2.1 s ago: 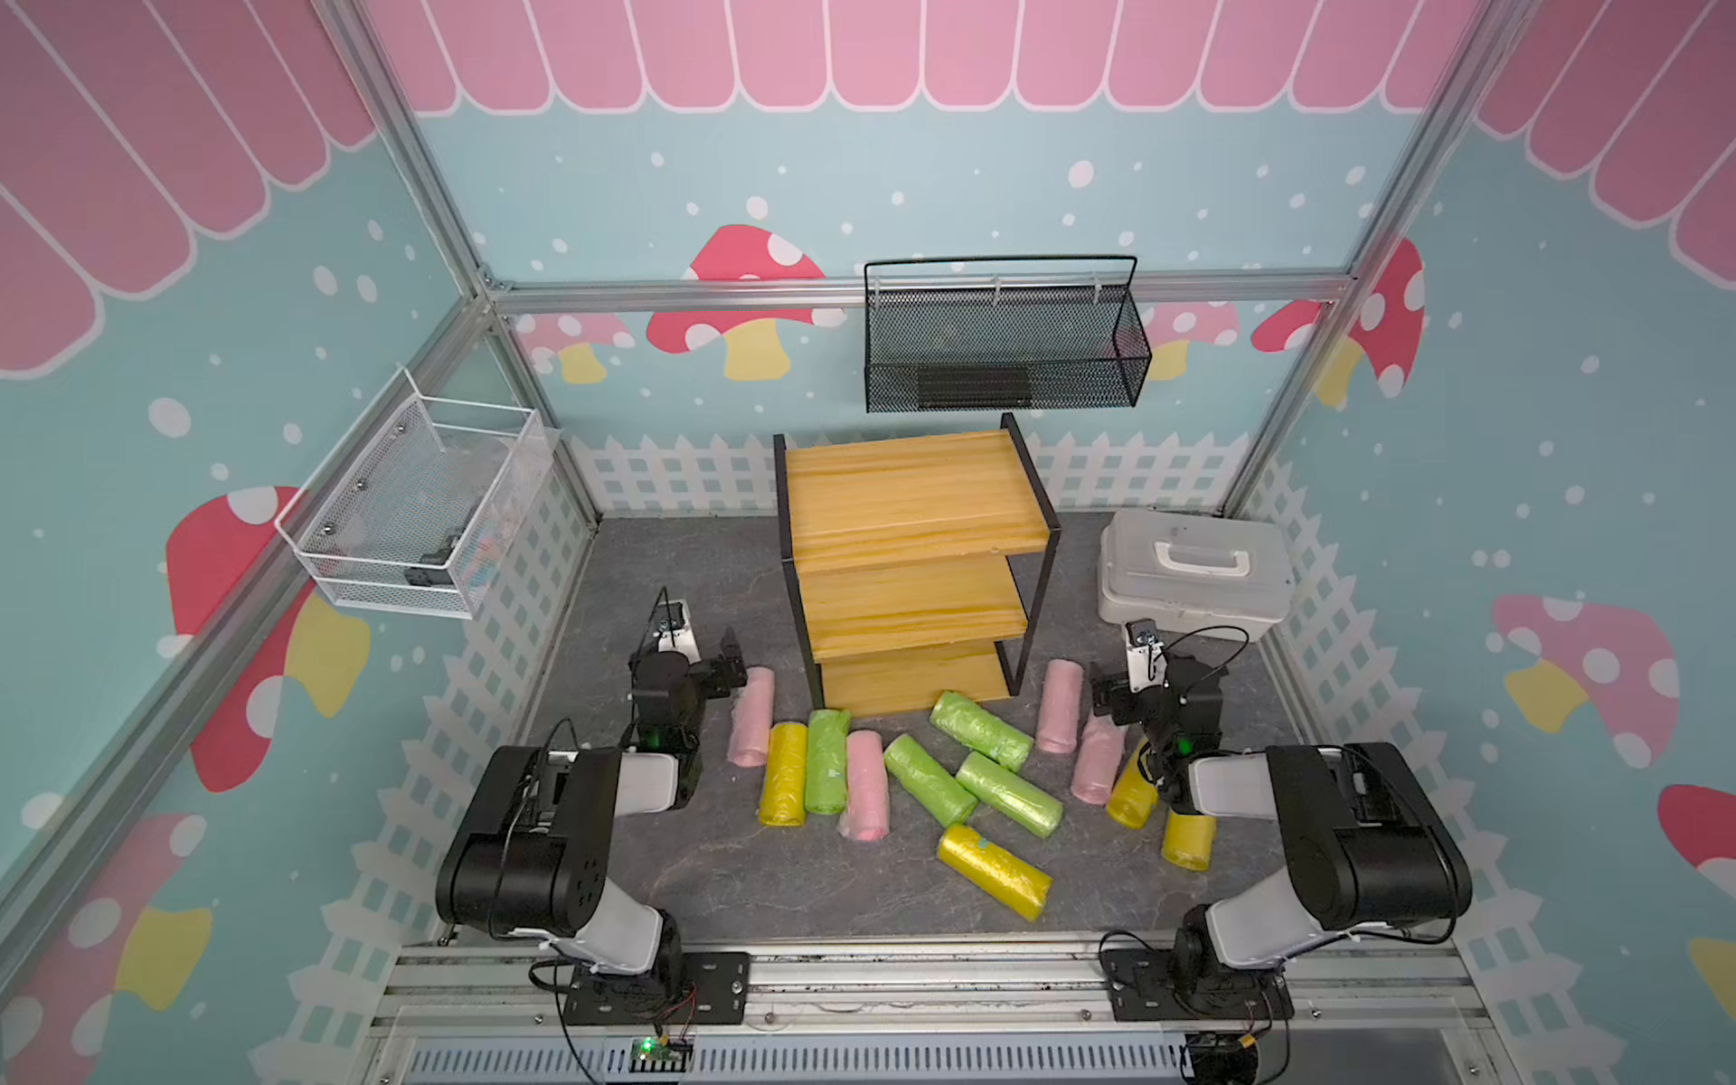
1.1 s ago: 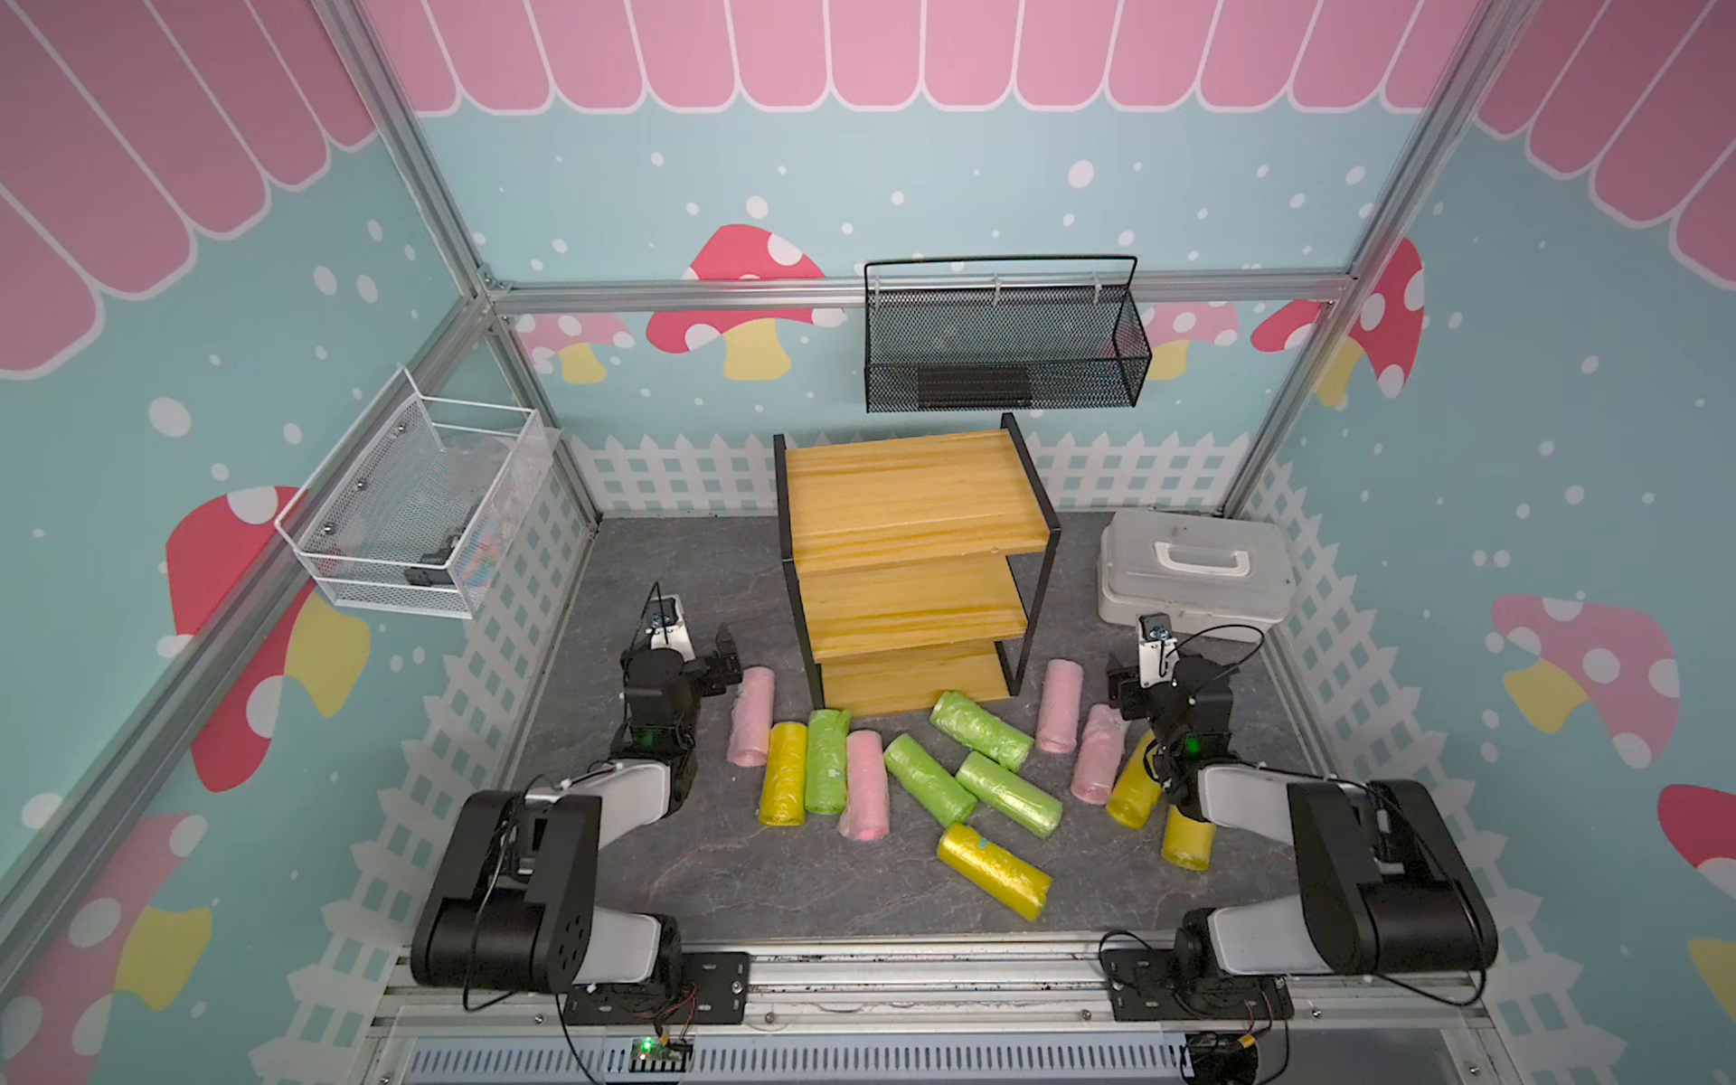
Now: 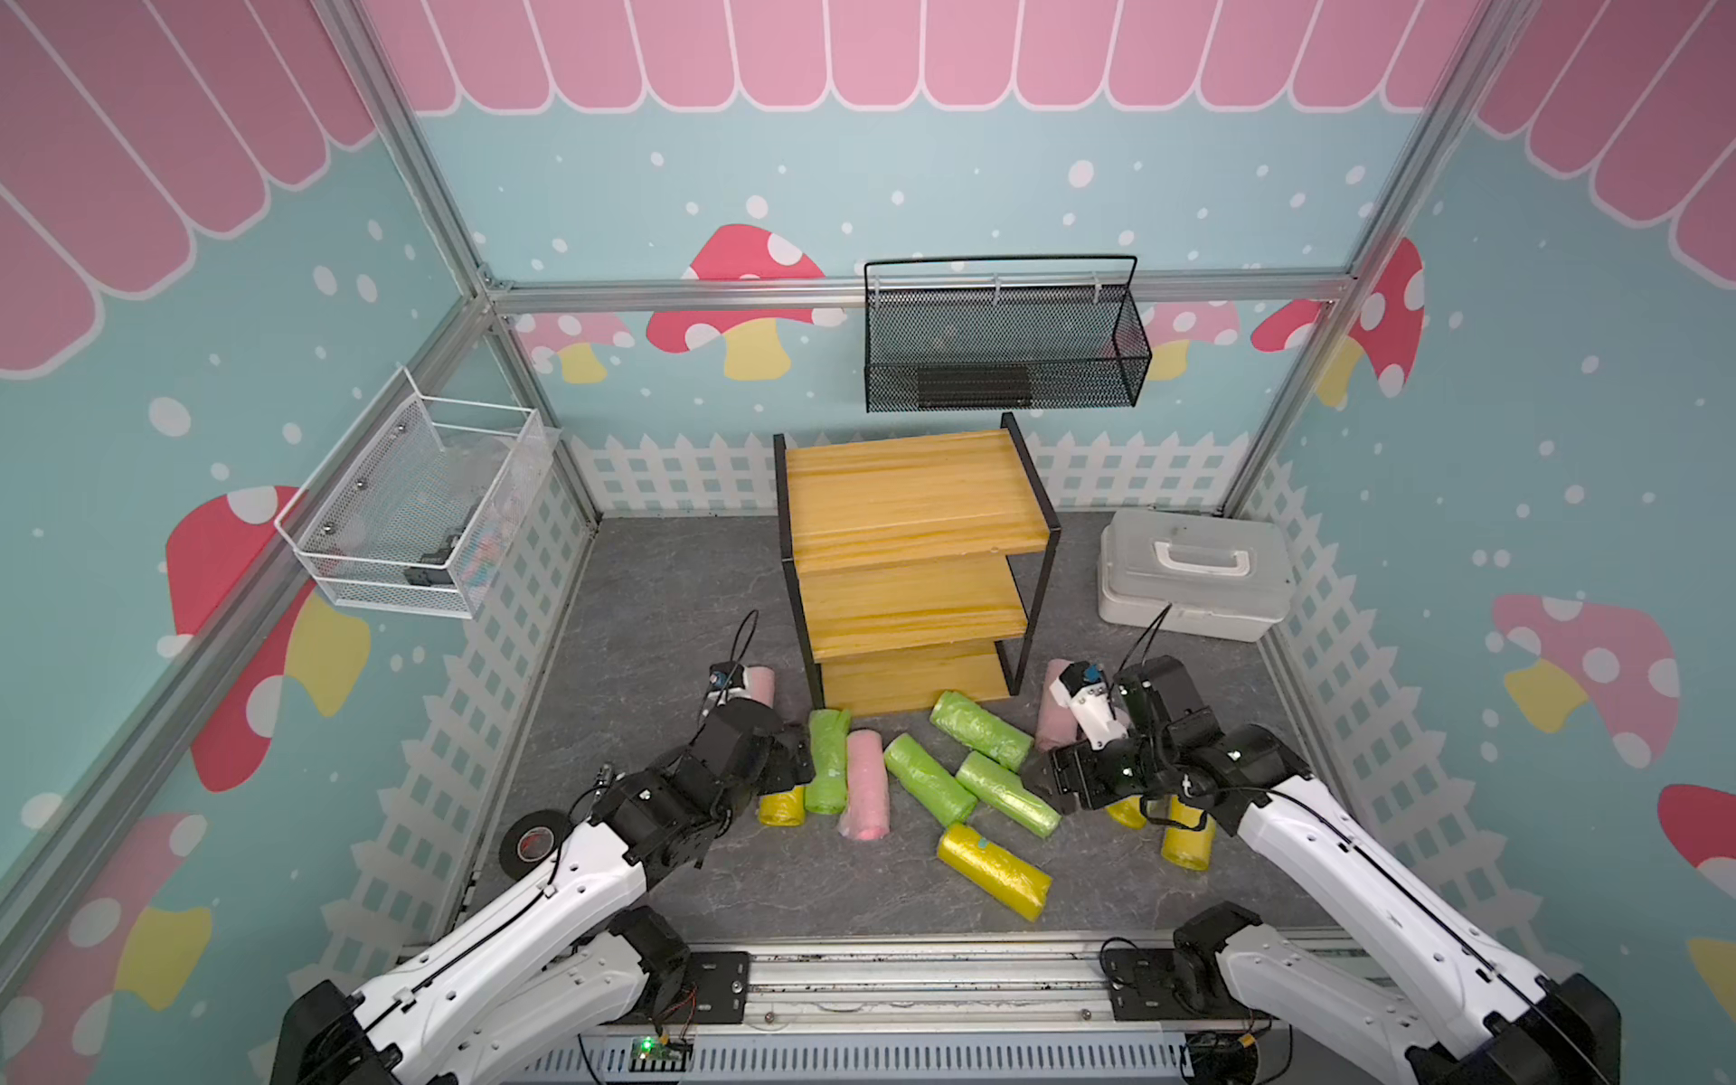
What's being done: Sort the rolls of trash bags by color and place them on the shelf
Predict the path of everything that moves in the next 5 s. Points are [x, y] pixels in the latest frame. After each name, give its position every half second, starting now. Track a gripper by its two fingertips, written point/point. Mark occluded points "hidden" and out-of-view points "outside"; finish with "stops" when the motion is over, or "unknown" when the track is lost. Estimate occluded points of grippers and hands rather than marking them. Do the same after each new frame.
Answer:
green trash bag roll: [1009, 795] [1009, 795] [1009, 795] [1015, 795] [1000, 770] [967, 749] [944, 749] [932, 735] [919, 722] [911, 711] [909, 706]
robot's left gripper: [740, 743]/[807, 732] [751, 758]/[817, 744] [757, 766]/[822, 753] [764, 773]/[832, 760] [835, 741]/[881, 742] [921, 733]/[956, 753] [934, 725]/[947, 733] [937, 717]/[943, 718] [899, 699]/[903, 695] [889, 692]/[891, 688] [887, 689]/[888, 684]
robot's right gripper: [1025, 781]/[1072, 765] [1013, 810]/[1063, 786] [1000, 822]/[1042, 796] [1018, 825]/[1037, 814] [1005, 796]/[1021, 787] [966, 793]/[977, 785] [951, 792]/[960, 783] [938, 794]/[963, 775] [959, 766]/[992, 749] [938, 749]/[970, 737] [927, 736]/[955, 725]

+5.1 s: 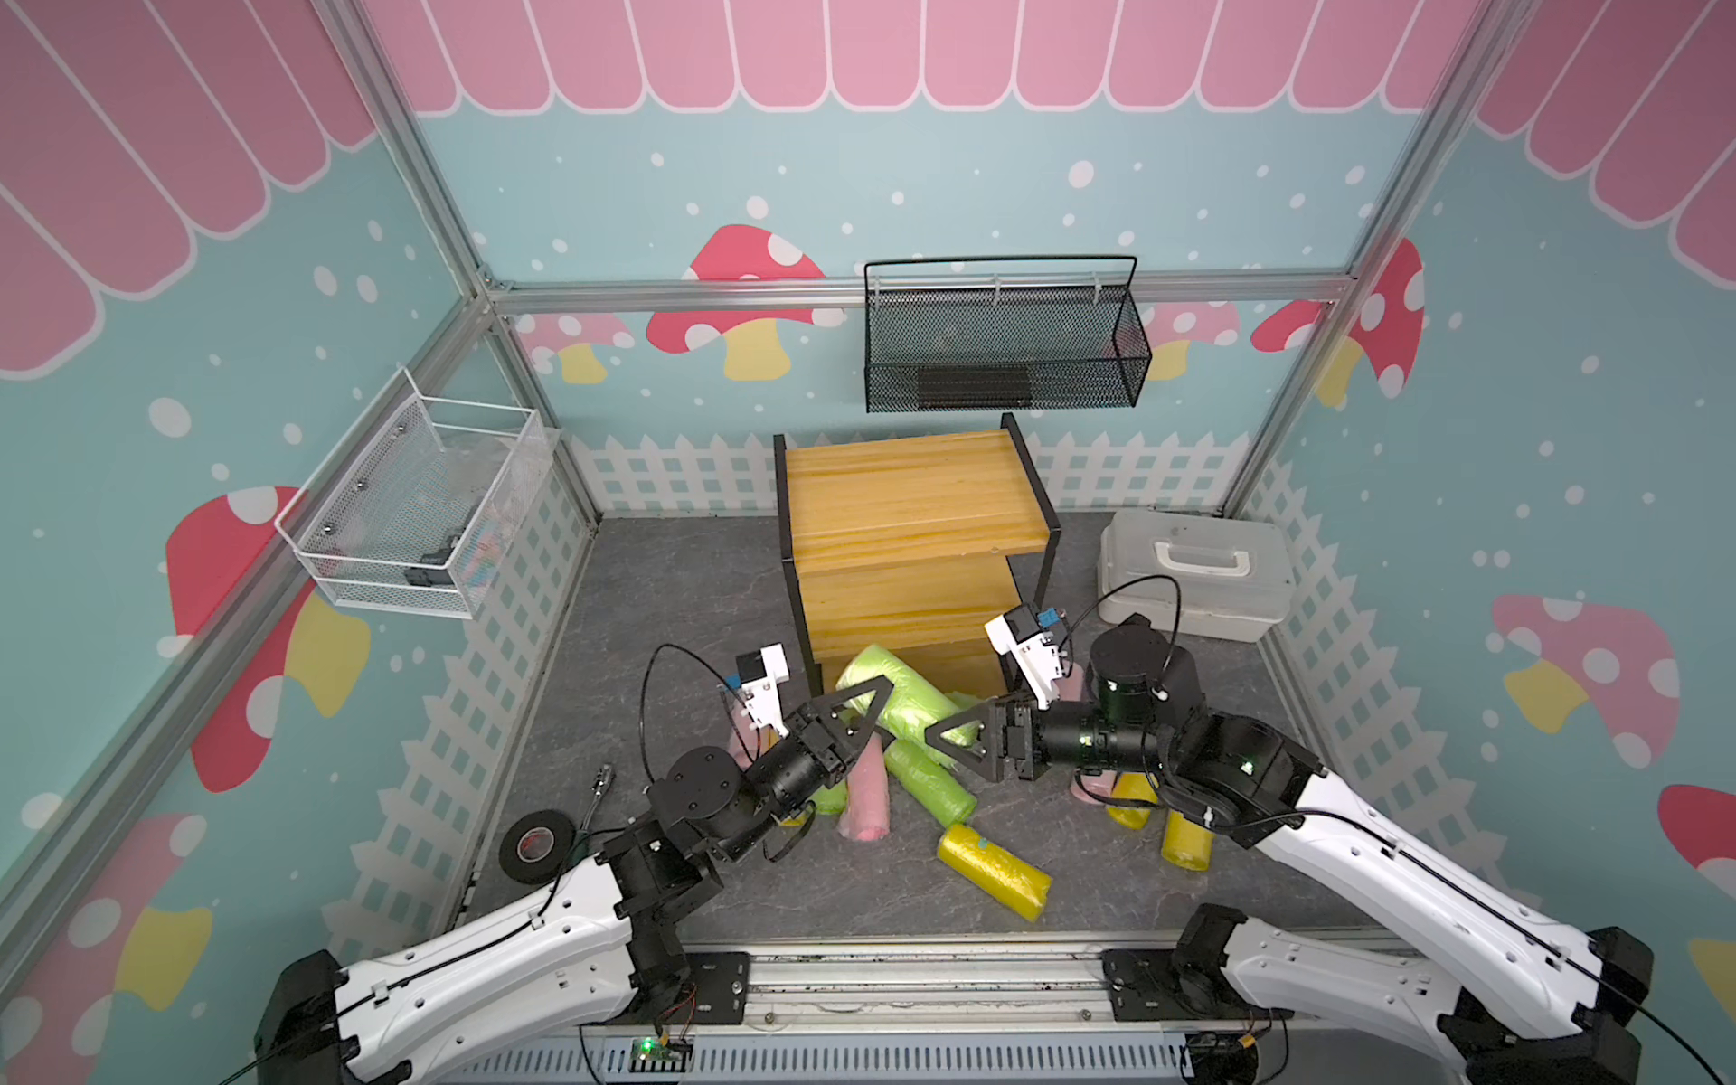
green trash bag roll: [909, 705] [905, 706] [900, 679] [867, 569] [845, 493] [836, 475] stops
robot's left gripper: [887, 690]/[888, 686] [881, 691]/[882, 687] [872, 691]/[875, 684] [652, 659]/[684, 640] [702, 692]/[763, 677] [712, 717]/[773, 702] [723, 727]/[788, 711] [760, 743]/[831, 728] [803, 764]/[866, 744] [791, 780]/[843, 760] [807, 770]/[850, 755]
robot's right gripper: [927, 734]/[955, 722] [925, 737]/[949, 726] [921, 735]/[926, 733] [880, 566]/[895, 564] [825, 496]/[844, 502] [830, 500]/[849, 506] [805, 515]/[852, 522] [922, 561]/[971, 544] [994, 735]/[1033, 718] [1002, 765]/[1036, 755] [1003, 770]/[1031, 763]

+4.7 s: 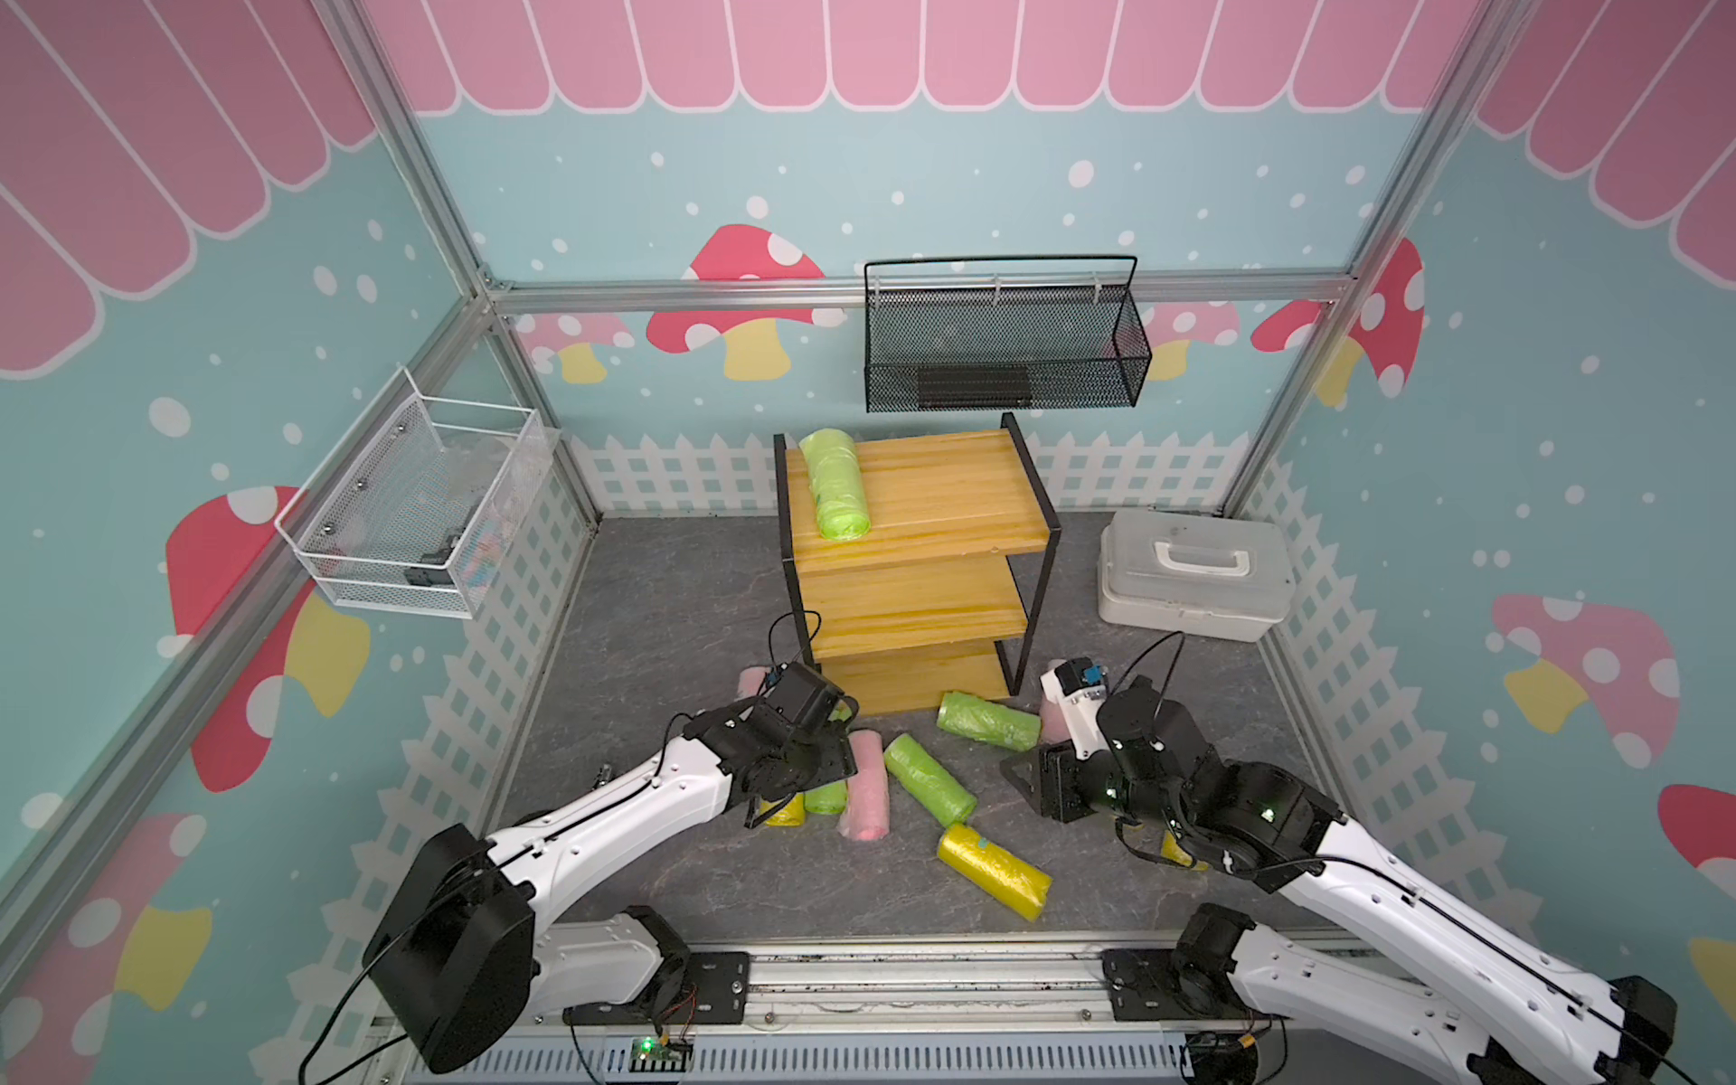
green trash bag roll: [825, 762] [827, 754] [829, 745] [819, 761] [806, 748] [803, 732] [803, 721] [808, 716] [829, 718] [891, 537] [905, 427]
robot's left gripper: [801, 770]/[851, 753] [808, 762]/[846, 748] [814, 748]/[840, 736] [812, 756]/[831, 745] [794, 755]/[808, 742] [789, 747]/[794, 732] [799, 735]/[801, 720] [805, 731]/[805, 717] [805, 744]/[808, 703] [698, 735]/[738, 692] [711, 761]/[765, 721]
robot's right gripper: [1001, 767]/[1033, 758] [1007, 774]/[1033, 767] [1001, 784]/[1034, 776] [982, 813]/[1023, 799] [929, 810]/[970, 789] [845, 797]/[894, 778] [806, 771]/[849, 764] [813, 758]/[845, 758] [828, 755]/[839, 755] [866, 614]/[885, 607] [908, 448]/[928, 450]

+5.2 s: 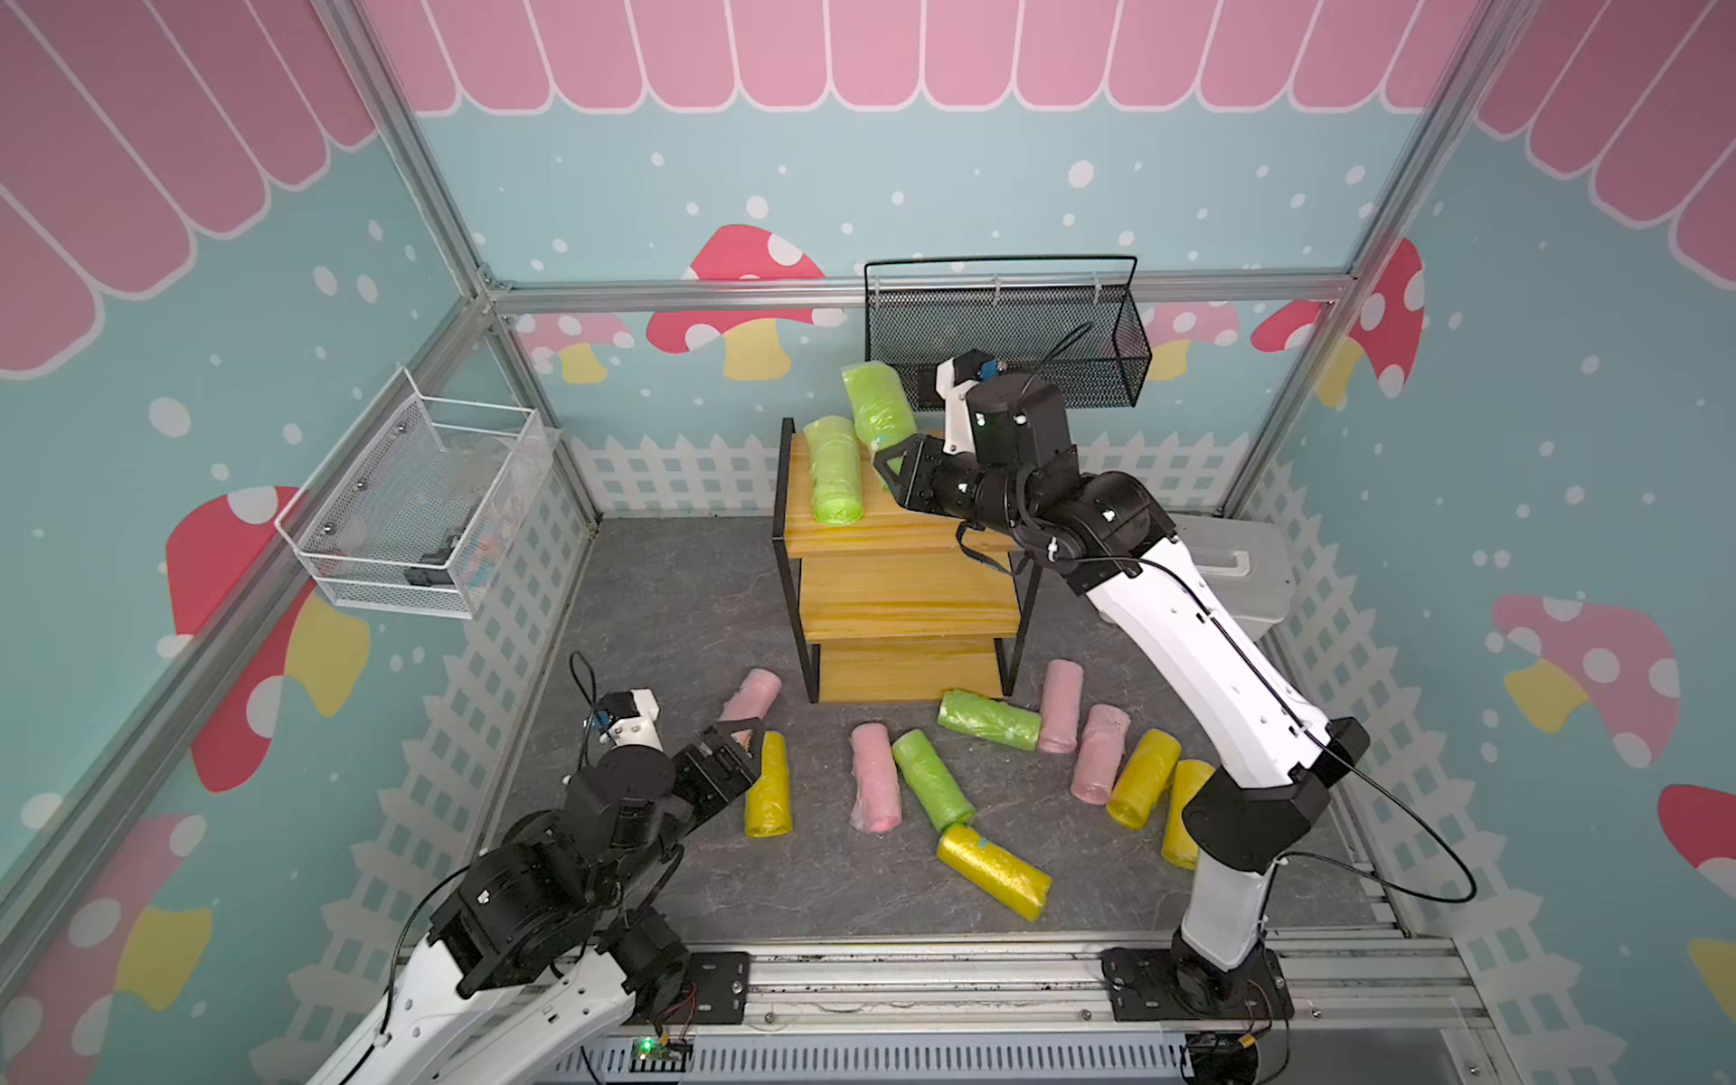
green trash bag roll: [887, 423] [892, 447] [893, 461] [904, 461] stops
robot's left gripper: [709, 765]/[761, 725] [720, 772]/[769, 731] [733, 775]/[784, 733] [765, 770]/[821, 731] [811, 767]/[864, 737] [853, 764]/[898, 744] [862, 757]/[888, 746] [848, 772]/[862, 763] [833, 753]/[842, 739] stops
robot's right gripper: [884, 456]/[903, 461] [889, 475]/[908, 480] [873, 475]/[920, 485] [947, 475]/[1000, 465] [1050, 664]/[1099, 643] [1065, 736]/[1112, 719] [1065, 746]/[1110, 730] [1030, 771]/[1081, 753] [927, 806]/[974, 776] [859, 823]/[914, 777] [837, 827]/[895, 779]

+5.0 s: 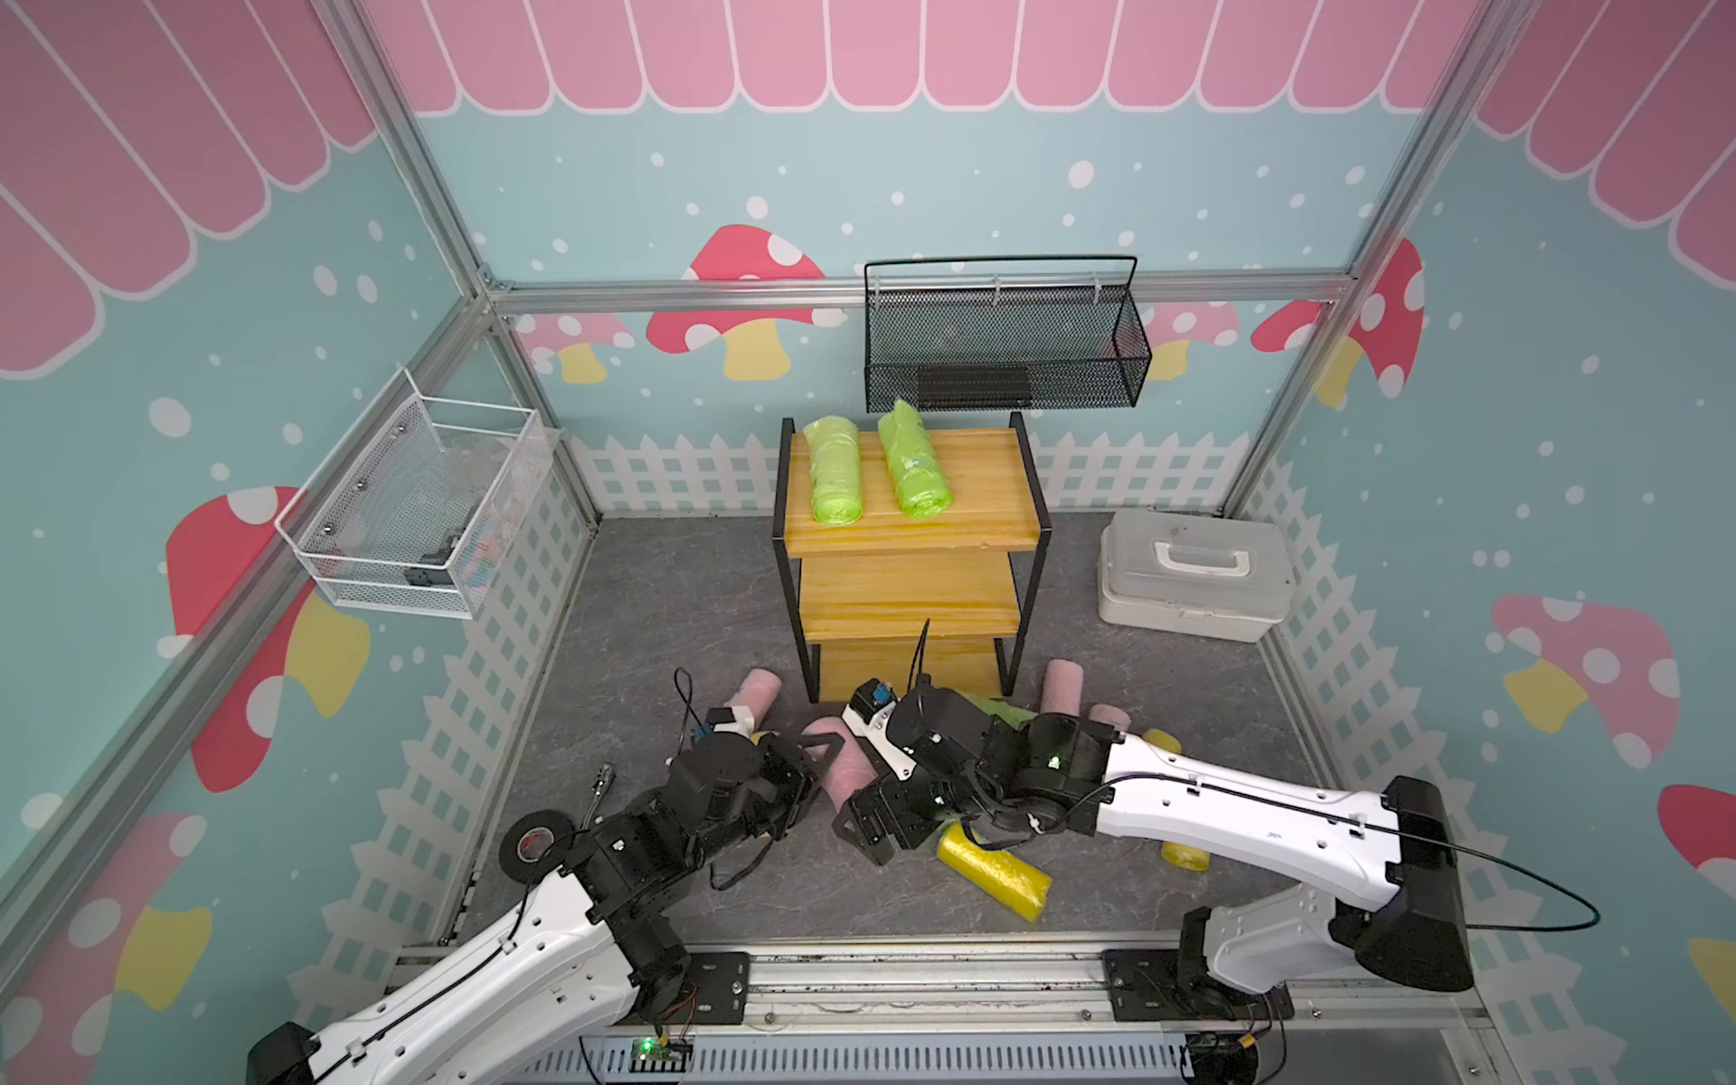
pink trash bag roll: [846, 776] [844, 770] [844, 770] [847, 738] [844, 680] [840, 622] [837, 591] [835, 591] [824, 591] stops
robot's left gripper: [832, 759]/[839, 742] [833, 754]/[839, 738] [831, 753]/[837, 736] [795, 770]/[819, 713] [737, 773]/[770, 719] [730, 783]/[767, 731] [729, 787]/[768, 736] [734, 793]/[775, 743] [732, 804]/[777, 754] [732, 814]/[787, 764] [725, 795]/[776, 752]
robot's right gripper: [837, 827]/[895, 779] [843, 813]/[892, 776] [856, 797]/[870, 787] [894, 768]/[901, 765] [850, 683]/[856, 684] [823, 619]/[827, 621] [836, 586]/[841, 591] [829, 593]/[847, 606] [842, 604]/[878, 618] [853, 659]/[894, 664] [882, 713]/[929, 704]

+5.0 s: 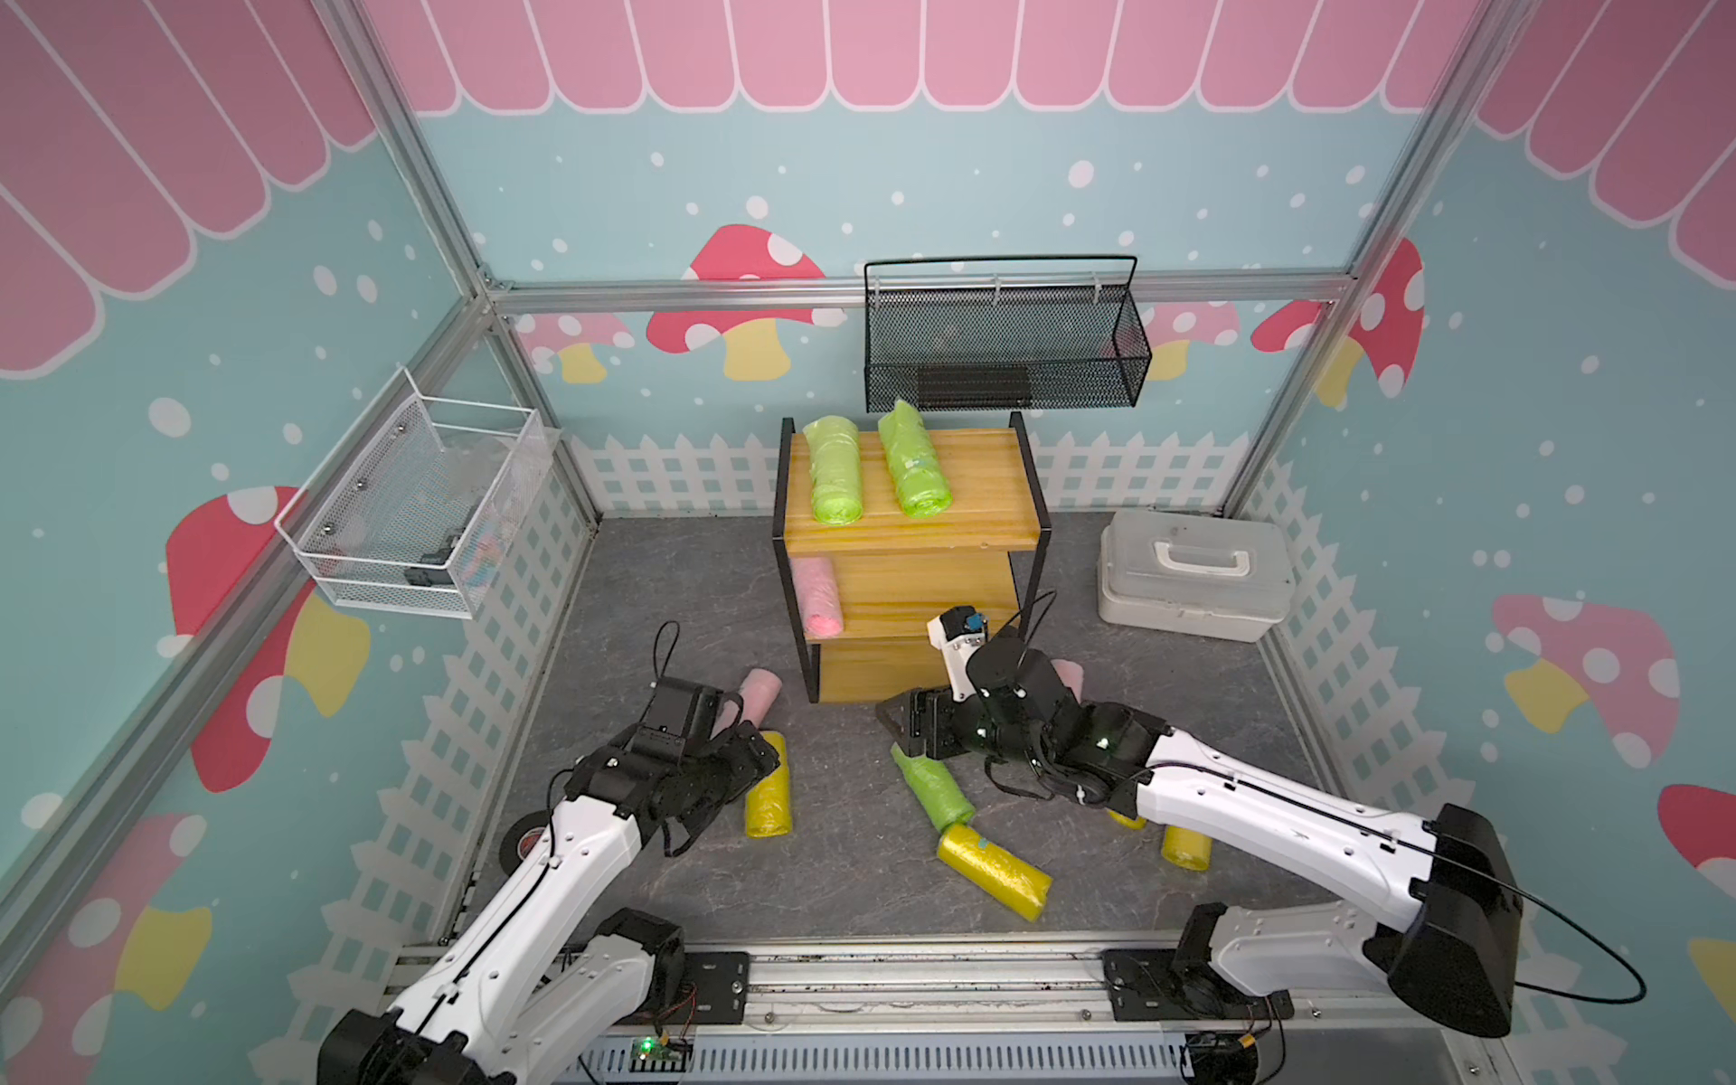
yellow trash bag roll: [768, 784] [768, 784] [769, 783] [777, 781] [785, 811] [792, 811] [794, 811] [798, 812] [822, 789] [852, 733] [853, 687]
robot's left gripper: [723, 797]/[775, 754] [736, 761]/[785, 737] [743, 769]/[789, 752] [761, 761]/[789, 750] [772, 793]/[794, 774] [780, 798]/[791, 773] [785, 797]/[794, 771] [783, 795]/[792, 769] [767, 803]/[792, 742] [739, 788]/[780, 734] [733, 791]/[778, 739]
robot's right gripper: [879, 709]/[925, 700] [922, 767]/[971, 752] [922, 768]/[970, 754] [925, 773]/[974, 758] [895, 789]/[952, 767] [816, 834]/[865, 814] [792, 836]/[834, 825] [800, 828]/[809, 827] [832, 826]/[842, 825] [852, 762]/[859, 765] [833, 681]/[837, 686]

